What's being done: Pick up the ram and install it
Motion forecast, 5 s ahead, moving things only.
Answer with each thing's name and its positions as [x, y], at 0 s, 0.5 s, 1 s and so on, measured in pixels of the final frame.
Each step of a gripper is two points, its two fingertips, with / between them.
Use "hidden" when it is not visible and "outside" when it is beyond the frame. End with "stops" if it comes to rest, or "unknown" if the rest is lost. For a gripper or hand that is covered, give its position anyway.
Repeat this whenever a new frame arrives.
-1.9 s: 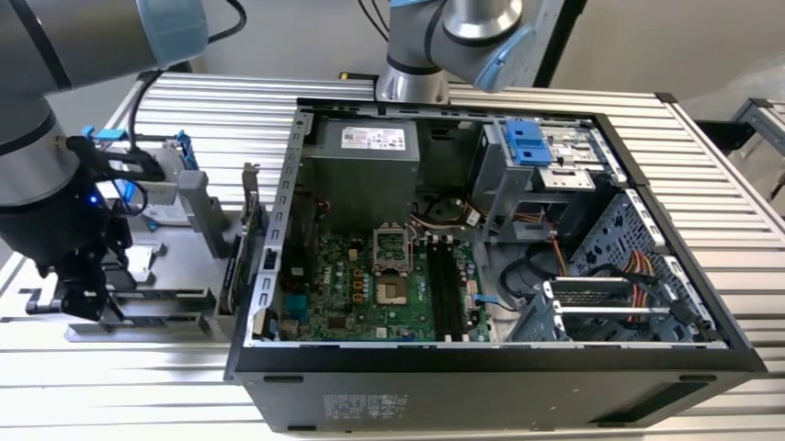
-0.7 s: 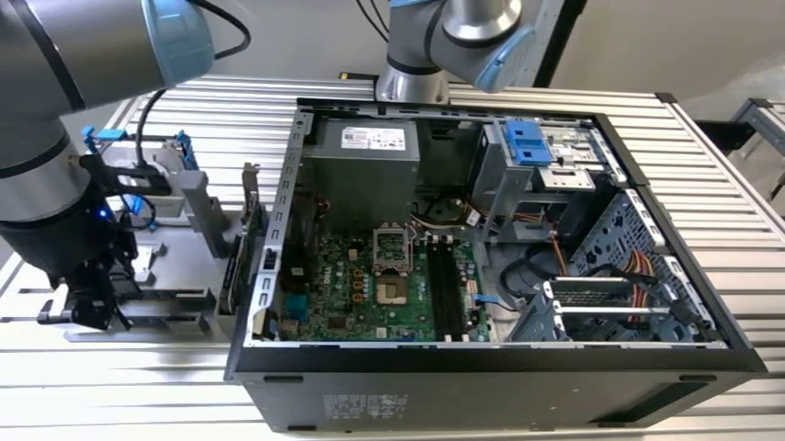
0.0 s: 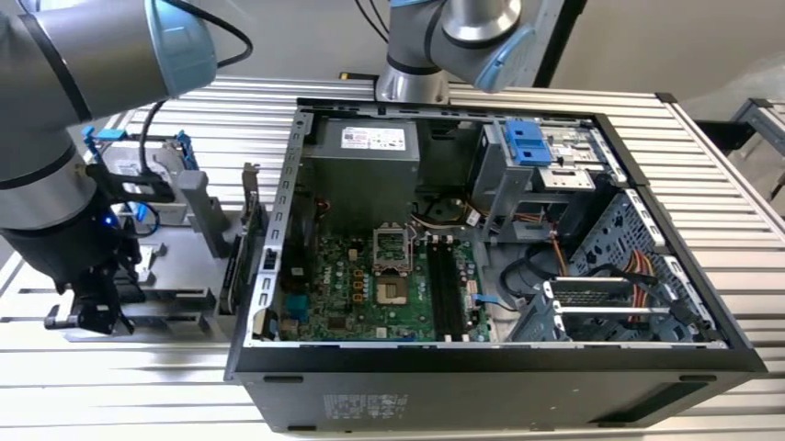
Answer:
gripper: [136, 280]/[111, 347] [138, 283]/[114, 349] [140, 286]/[116, 352] [141, 286]/[116, 352] [134, 319]/[131, 327] [133, 323]/[133, 323] stops

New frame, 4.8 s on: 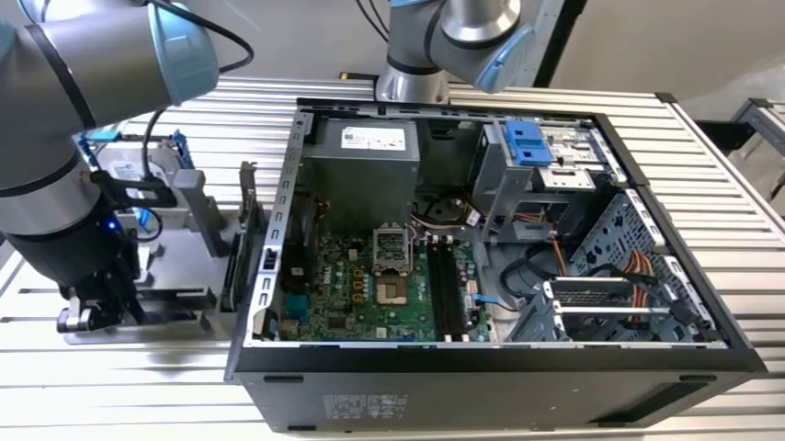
RAM stick: [133, 317] [130, 316] [128, 314] [126, 312] [125, 311] [124, 310] [122, 308] [121, 306] [120, 304] stops
gripper: [131, 321]/[131, 321] [129, 319]/[129, 319] [128, 317]/[128, 317] [126, 315]/[126, 315] [125, 314]/[125, 314] [124, 313]/[124, 313] [123, 311]/[123, 311] [121, 309]/[121, 309] [119, 306]/[119, 306] stops

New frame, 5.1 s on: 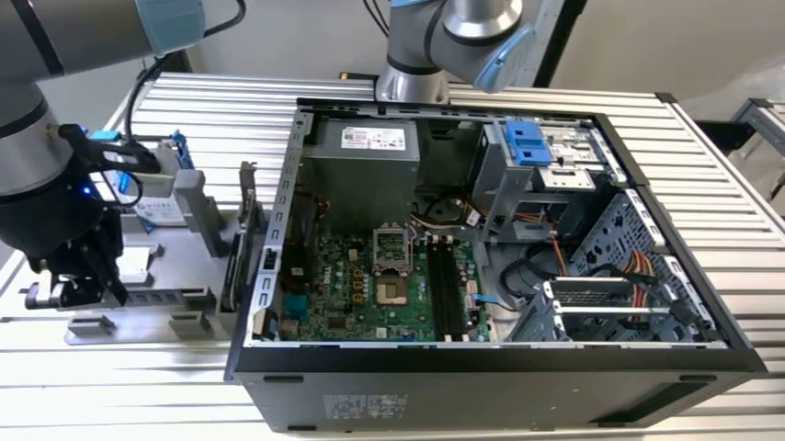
RAM stick: [116, 299] [115, 297] [114, 295] [113, 293] [111, 291] [109, 289] [107, 287] [105, 285] [102, 282] [101, 281] [98, 278]
gripper: [115, 302]/[115, 302] [113, 300]/[113, 300] [111, 297]/[111, 297] [109, 295]/[109, 295] [107, 293]/[107, 293] [105, 290]/[105, 290] [103, 289]/[103, 289] [102, 286]/[102, 286] [100, 284]/[100, 284] [97, 281]/[97, 281] [95, 279]/[95, 279]

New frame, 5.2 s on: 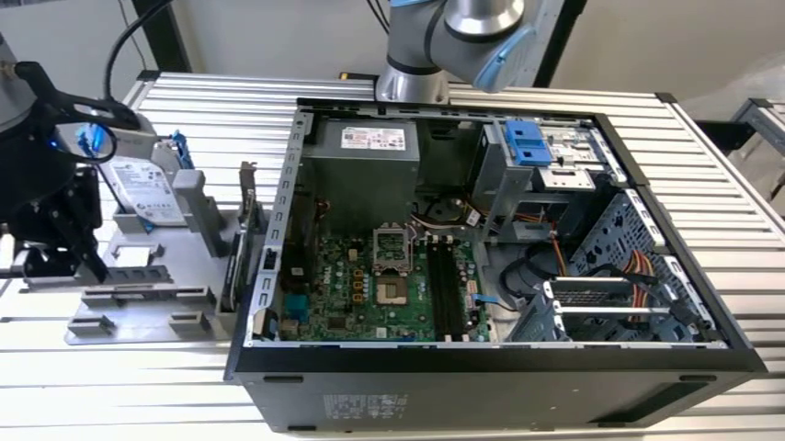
RAM stick: [97, 277] [95, 274] [92, 270] [89, 267] [86, 265] [84, 262] [81, 259] [79, 256] [77, 254] [75, 251] [73, 249]
gripper: [94, 278]/[94, 278] [91, 274]/[91, 275] [89, 272]/[89, 272] [86, 269]/[86, 269] [83, 265]/[83, 265] [81, 262]/[81, 262] [78, 259]/[78, 259] [76, 256]/[76, 256] [73, 253]/[73, 253] stops

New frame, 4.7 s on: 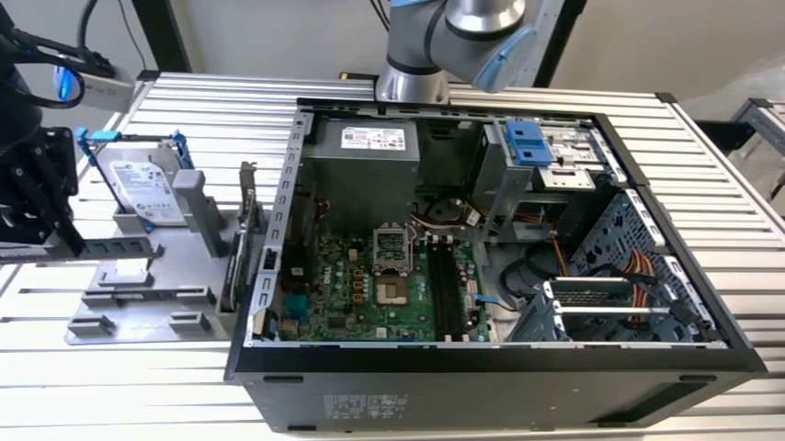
RAM stick: [74, 250] [72, 248] [70, 247] [68, 244] [66, 243] [64, 240] [61, 237] [58, 233] [54, 229] [51, 225] [48, 222]
gripper: [70, 250]/[70, 250] [69, 248]/[69, 248] [68, 247]/[68, 247] [66, 245]/[66, 245] [63, 242]/[63, 242] [61, 239]/[61, 239] [58, 236]/[58, 236] [55, 232]/[55, 232] [52, 229]/[52, 229] [49, 225]/[49, 225] [46, 222]/[46, 222]

